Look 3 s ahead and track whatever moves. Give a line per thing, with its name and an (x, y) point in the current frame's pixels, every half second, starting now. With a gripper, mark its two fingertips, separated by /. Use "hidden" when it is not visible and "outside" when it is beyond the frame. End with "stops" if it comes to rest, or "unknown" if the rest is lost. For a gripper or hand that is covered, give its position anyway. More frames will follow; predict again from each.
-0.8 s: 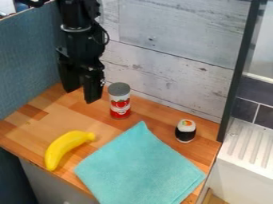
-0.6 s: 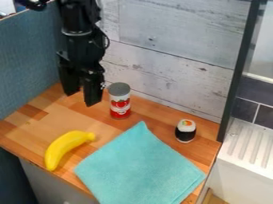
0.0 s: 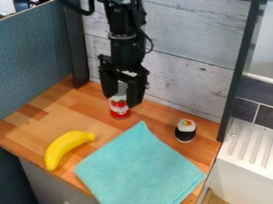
red and white tomato can: (119, 101) (119, 101) (119, 101) (102, 93) (90, 87) (89, 86) (88, 86)
black robot gripper: (111, 96)/(133, 107) (126, 102)/(148, 110) (138, 106)/(159, 114) (111, 101)/(133, 107) (88, 98)/(111, 103) (70, 98)/(95, 103) (52, 99)/(78, 103)

